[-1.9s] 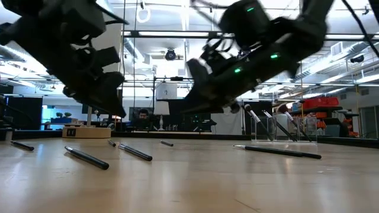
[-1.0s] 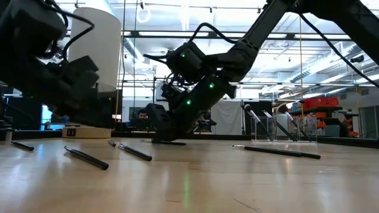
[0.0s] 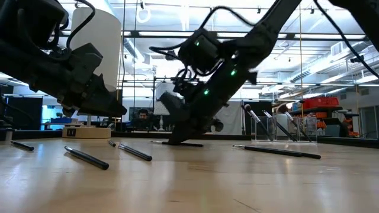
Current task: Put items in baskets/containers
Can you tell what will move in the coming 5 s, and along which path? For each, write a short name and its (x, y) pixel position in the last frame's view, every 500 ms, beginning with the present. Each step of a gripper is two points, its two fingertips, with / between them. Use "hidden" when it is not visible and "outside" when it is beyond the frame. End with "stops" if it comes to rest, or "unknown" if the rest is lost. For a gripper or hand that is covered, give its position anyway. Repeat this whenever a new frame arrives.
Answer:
thin black makeup brush: (177, 144) (178, 144) (180, 145) (180, 145) (181, 145) (182, 145) (183, 144) (185, 138) (197, 106) (195, 77) (194, 48)
robot's left gripper: (122, 115)/(126, 112) (123, 114)/(127, 112) (123, 114)/(127, 112) (125, 113)/(129, 110) (126, 111)/(130, 108) (127, 111)/(130, 108) (127, 110)/(131, 107) (127, 113)/(130, 109) (138, 91)/(140, 87) (167, 36)/(167, 21) (177, 21)/(176, 9)
robot's right gripper: (178, 158)/(178, 158) (177, 155)/(180, 155) (168, 143)/(174, 145) (159, 148)/(165, 148) (167, 158)/(170, 157) (175, 158)/(179, 157) (177, 157)/(177, 157) (172, 145)/(172, 145) (180, 87)/(180, 87) (179, 29)/(179, 30) (179, 26)/(179, 26)

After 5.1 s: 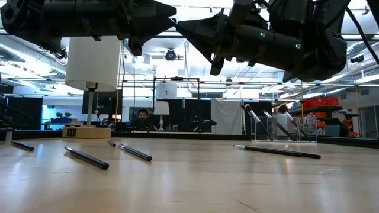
thin black makeup brush: (194, 43) (191, 47) (189, 52) (196, 67) (201, 67) (216, 66) (256, 63) (283, 82) (292, 101) (297, 117) (300, 124)
robot's left gripper: (177, 21)/(177, 11) (177, 14)/(177, 13) (177, 25)/(177, 24) (193, 52)/(193, 51) (198, 44)/(199, 43) (198, 45)/(199, 42) (186, 70)/(187, 66) (181, 74)/(183, 67) (180, 70)/(182, 63) stops
robot's right gripper: (179, 25)/(179, 25) (180, 22)/(180, 22) (193, 40)/(192, 48) (232, 64)/(231, 74) (198, 60)/(200, 66) (190, 64)/(191, 65) (246, 63)/(246, 63) (279, 82)/(280, 81) (293, 109)/(293, 109) (297, 116)/(299, 116) (291, 109)/(295, 108)

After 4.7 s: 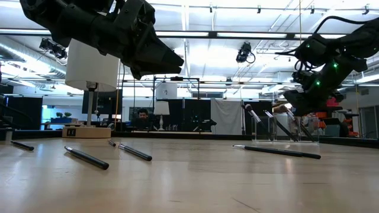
long black makeup brush: (281, 152) (281, 152) (281, 152) (281, 152) (287, 151) (294, 150) (294, 150) (294, 150) (293, 150) (280, 101) (266, 48)
robot's left gripper: (181, 70)/(183, 63) (181, 70)/(183, 63) (181, 70)/(183, 63) (180, 70)/(183, 64) (180, 71)/(183, 65) (180, 71)/(183, 65) (180, 71)/(183, 65) (180, 71)/(183, 65) (180, 71)/(183, 65) (181, 71)/(182, 65) (205, 50)/(208, 40)
robot's right gripper: (297, 117)/(300, 116) (279, 92)/(283, 92) (248, 57)/(249, 59) (249, 111)/(251, 114) (259, 136)/(262, 138) (261, 152)/(264, 151) (277, 160)/(279, 158) (280, 162)/(280, 160) (278, 164)/(278, 164) (265, 122)/(265, 122) (244, 21)/(244, 21)

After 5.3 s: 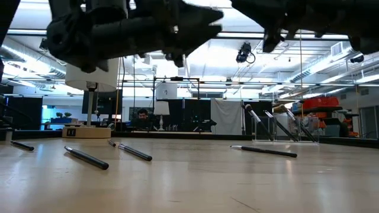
long black makeup brush: (258, 18) (252, 19) (248, 27) (230, 67) (229, 83) (238, 81) (259, 73) (273, 74) (276, 97) (280, 114) (282, 124)
robot's left gripper: (222, 26)/(223, 12) (228, 7)/outside outside (226, 50)/(226, 49) (225, 60)/(225, 59) (225, 60)/(225, 59) (223, 69)/(225, 61) stops
robot's right gripper: (234, 0)/(234, 1) (229, 0)/(229, 1) (229, 11)/(228, 13) (276, 82)/(274, 90) (237, 88)/(237, 94) (219, 83)/(219, 85) (247, 70)/(248, 70) (270, 78)/(270, 78) (272, 96)/(272, 96) (274, 115)/(274, 115) (275, 119)/(277, 119)

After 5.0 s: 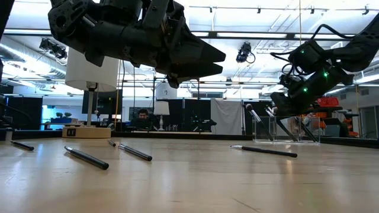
slim black makeup brush: (21, 146) (21, 146) (21, 146) (21, 146) (21, 146) (21, 146) (21, 146) (53, 145) (84, 144) (109, 144) (114, 144)
robot's left gripper: (222, 69)/(224, 58) (222, 69)/(225, 57) (221, 73)/(224, 61) (189, 79)/(189, 69) (100, 128)/(107, 123) (12, 115)/(20, 114) outside/(15, 140) (43, 144)/(63, 140) (79, 145)/(95, 141) (83, 146)/(93, 143) (99, 143)/(111, 141)
robot's right gripper: (275, 119)/(277, 119) (269, 106)/(273, 107) (246, 82)/(249, 84) (232, 86)/(233, 87) (213, 111)/(214, 112) (208, 116)/(208, 116) stops

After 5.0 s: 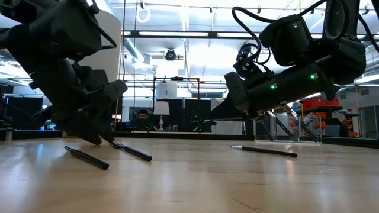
slim black makeup brush: (114, 144) (110, 144) (85, 143) (64, 143) (56, 143) (54, 143) (54, 143) (51, 143) (47, 142) (46, 139) (52, 140)
black brush with pale tip: (116, 143) (112, 143) (98, 142) (91, 142) (92, 142) (92, 142) (92, 142) (92, 142) (92, 142) (94, 142) (99, 143)
robot's left gripper: (99, 143)/(111, 141) (101, 140)/(119, 136) (87, 145)/(97, 145) (76, 141)/(82, 142) (74, 126)/(84, 126) (72, 134)/(82, 132) (69, 140)/(77, 139) (75, 140)/(79, 141) (74, 146)/(75, 147) (75, 130)/(75, 130) (74, 123)/(77, 124)
robot's right gripper: (207, 117)/(208, 117) (207, 117)/(208, 117) (208, 118)/(209, 118) (208, 118)/(209, 118) (208, 118)/(209, 118) (208, 118)/(209, 118) (208, 118)/(209, 118) (208, 118)/(209, 118) (207, 116)/(208, 117) (211, 89)/(212, 90) (211, 88)/(211, 89)

